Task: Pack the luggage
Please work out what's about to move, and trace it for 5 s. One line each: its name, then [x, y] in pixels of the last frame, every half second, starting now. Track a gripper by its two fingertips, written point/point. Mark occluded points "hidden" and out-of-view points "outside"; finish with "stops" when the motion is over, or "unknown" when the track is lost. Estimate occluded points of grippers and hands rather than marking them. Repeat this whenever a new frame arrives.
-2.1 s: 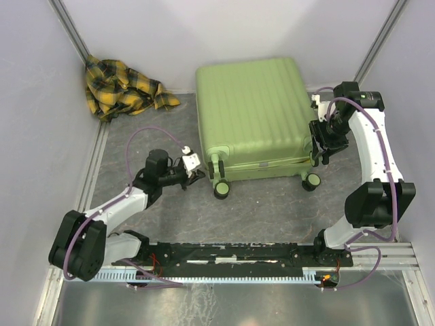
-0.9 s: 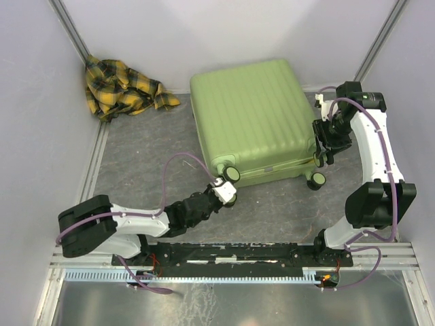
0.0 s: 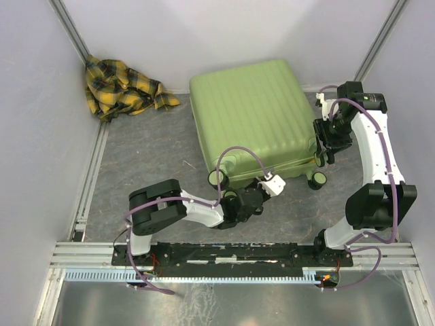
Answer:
green hard-shell suitcase: [253, 124] [252, 124] [252, 124] [252, 124] [251, 124] [249, 124] [251, 124] [249, 124] [234, 121] [228, 118] [228, 118]
robot's left gripper: [268, 180]/[268, 180] [288, 174]/[288, 174] [306, 169]/[306, 169] [316, 168]/[316, 168] [321, 165]/[322, 167] [297, 176]/[303, 192] [257, 146]/[267, 162] [179, 123]/[194, 128] [171, 150]/[183, 154] stops
robot's right gripper: [317, 155]/[329, 153] [318, 150]/[330, 148] [318, 152]/[330, 150] [317, 153]/[329, 151] [316, 153]/[328, 151] [308, 151]/[321, 151] [317, 125]/[327, 129] [302, 130]/[309, 132] [276, 121]/[282, 121] [299, 115]/[314, 115] [305, 171]/[320, 165]

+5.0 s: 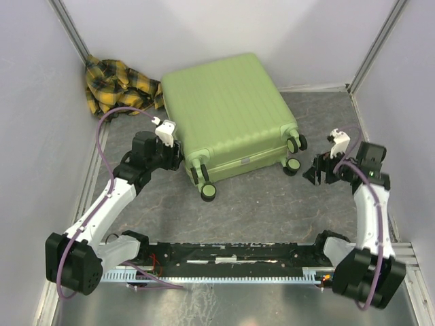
robot's left gripper: [172, 153]/[183, 157] [172, 153]/[183, 157] [172, 153]/[184, 157] [171, 152]/[183, 156] [171, 150]/[184, 161] [180, 155]/[190, 168] stops
robot's right gripper: [304, 173]/[319, 167] [300, 164]/[318, 159] [282, 162]/[298, 153] [289, 152]/[292, 150] [288, 155]/[293, 153] [294, 158]/[304, 154] [290, 152]/[296, 149] [289, 149]/[292, 147] [293, 153]/[299, 146] [291, 154]/[295, 151] [289, 151]/[291, 150]

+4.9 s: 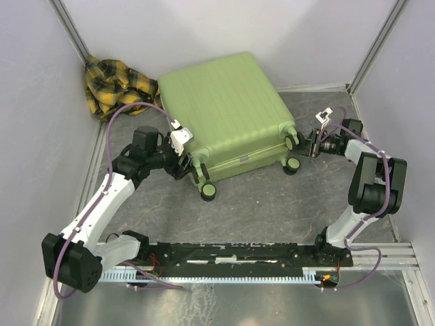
green hard-shell suitcase: [226, 117] [226, 117] [228, 117] [230, 116] [232, 116] [230, 114] [223, 114] [217, 114] [201, 120] [192, 118] [185, 119]
robot's left gripper: [182, 155]/[193, 168] [181, 148]/[191, 163] [201, 146]/[209, 163] [229, 155]/[231, 169] [219, 180]/[219, 181] [206, 180]/[206, 180] [188, 185]/[188, 186] [196, 143]/[199, 158] [196, 88]/[211, 97] [201, 70]/[216, 76] [185, 109]/[201, 120]
robot's right gripper: [289, 151]/[291, 150] [289, 153]/[289, 153] [294, 150]/[294, 150] [294, 151]/[294, 151] [300, 153]/[300, 153] [300, 140]/[300, 140] [285, 128]/[285, 128] [275, 131]/[275, 131] [245, 153]/[245, 153] [237, 155]/[237, 155] [220, 163]/[220, 163]

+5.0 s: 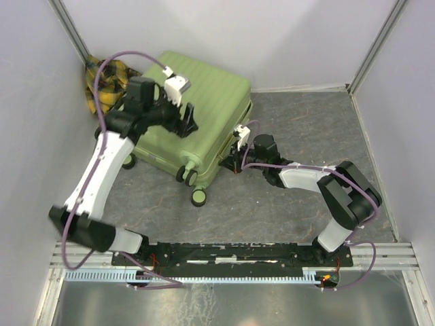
green hard-shell suitcase: [185, 119] [173, 120] [172, 120] [171, 120] [177, 126] [187, 133] [193, 134] [193, 133] [192, 130] stops
robot's left gripper: [182, 115]/[198, 127] [154, 167]/[172, 181] [153, 176]/[162, 184] [151, 176]/[160, 186] [147, 181]/[154, 194] [142, 186]/[146, 200] [143, 183]/[147, 197] [145, 180]/[148, 195] [147, 162]/[160, 183] [123, 138]/[145, 137] [124, 122]/[139, 114]
robot's right gripper: [219, 163]/[219, 163] [201, 171]/[201, 171] [201, 170]/[201, 170] [221, 157]/[221, 157] [238, 154]/[238, 154] [256, 167]/[256, 167] [274, 156]/[274, 156] [269, 135]/[269, 135] [262, 127]/[262, 127] stops

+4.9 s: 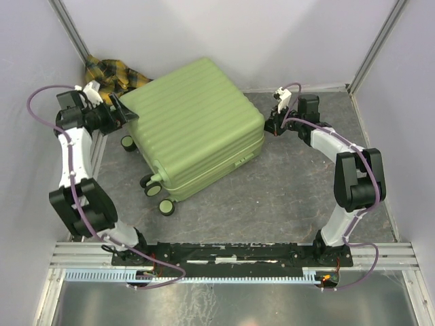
green hard-shell suitcase: [192, 128] [196, 126] [189, 133] [190, 137] [188, 138] [186, 142] [186, 144] [186, 145] [186, 145] [187, 144] [190, 140]
robot's left gripper: [122, 125]/[137, 116] [136, 101]/[151, 103] [191, 100]/[196, 117] [199, 95]/[208, 110] [195, 57]/[215, 63] [196, 55]/[213, 64] [224, 72]/[227, 77] [238, 86]/[238, 88] [238, 88]/[238, 89] [238, 88]/[238, 89] [232, 83]/[236, 95]
robot's right gripper: [260, 127]/[260, 127] [258, 139]/[258, 139] [252, 167]/[252, 167] [248, 176]/[248, 176] [246, 173]/[246, 173] [245, 173]/[245, 173] [253, 173]/[253, 173] [256, 156]/[256, 156] [258, 127]/[258, 127] [255, 111]/[255, 111] [253, 105]/[253, 105]

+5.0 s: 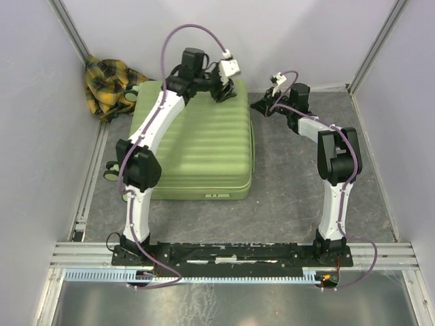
green hard-shell suitcase: [190, 140] [195, 141] [200, 143] [206, 144] [207, 145] [209, 143] [211, 127] [211, 127] [211, 127] [210, 128] [209, 131]
robot's left gripper: [231, 83]/[235, 95] [127, 94]/[144, 92] [163, 90]/[172, 92] [200, 71]/[208, 77] [110, 114]/[125, 109] [137, 133]/[148, 127] [144, 97]/[155, 95] [180, 145]/[189, 162] [227, 185]/[230, 201] [232, 180]/[236, 192] [225, 190]/[225, 190]
robot's right gripper: [254, 105]/[254, 105] [255, 107]/[255, 107] [269, 121]/[269, 121] [281, 148]/[281, 148] [278, 154]/[278, 154] [273, 160]/[273, 160] [261, 161]/[261, 161] [257, 166]/[257, 166] [255, 168]/[255, 168] [256, 168]/[256, 168] [264, 171]/[264, 171]

